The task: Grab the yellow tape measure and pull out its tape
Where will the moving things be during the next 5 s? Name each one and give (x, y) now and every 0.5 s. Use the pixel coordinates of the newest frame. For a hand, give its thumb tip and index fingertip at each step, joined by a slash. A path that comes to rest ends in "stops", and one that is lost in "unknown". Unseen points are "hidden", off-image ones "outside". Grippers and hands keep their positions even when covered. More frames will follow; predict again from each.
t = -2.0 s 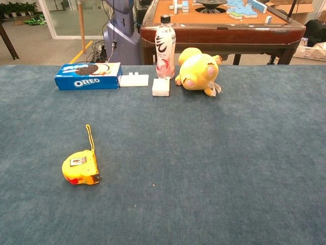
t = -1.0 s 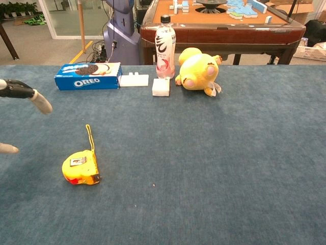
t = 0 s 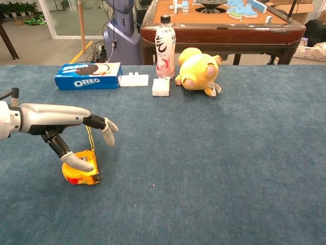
yellow tape measure: (81, 167) (81, 167) (63, 174) (63, 174) (63, 173) (72, 164) (74, 163) (73, 163) (78, 148) (93, 116) (117, 88)
left robot hand: (93, 168)/(112, 145) (81, 178)/(96, 157) (49, 175)/(64, 154) (43, 186)/(83, 141) (44, 192)/(83, 141) (55, 179)/(88, 135) (57, 180)/(85, 145) (58, 180)/(80, 150) (67, 165)/(83, 136) (82, 134)/(97, 104) (109, 108)/(120, 75)
right robot hand: outside outside outside outside outside outside outside outside outside (325, 69)/(311, 46) (279, 75)/(263, 49)

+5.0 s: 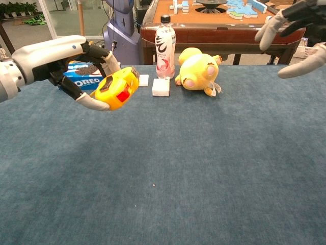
yellow tape measure: (117, 88) (133, 86) (137, 82) (139, 83) (139, 84) (135, 84) (129, 85) (128, 86) (127, 85) (113, 90) (89, 110)
left robot hand: (109, 108)/(120, 75) (126, 106)/(135, 72) (131, 102)/(138, 69) (134, 103)/(140, 71) (134, 103)/(140, 71) (129, 102)/(137, 71) (123, 102)/(131, 72) (121, 103)/(130, 72) (119, 102)/(129, 70) (105, 107)/(115, 77) (80, 126)/(92, 100)
right robot hand: (279, 75)/(263, 49) (214, 79)/(202, 55) (182, 85)/(174, 63) (167, 83)/(162, 61) (160, 85)/(155, 64) (160, 87)/(155, 68) (164, 87)/(163, 72) (168, 80)/(170, 71) (169, 69)/(170, 67) (188, 57)/(182, 57) (263, 27)/(247, 28)

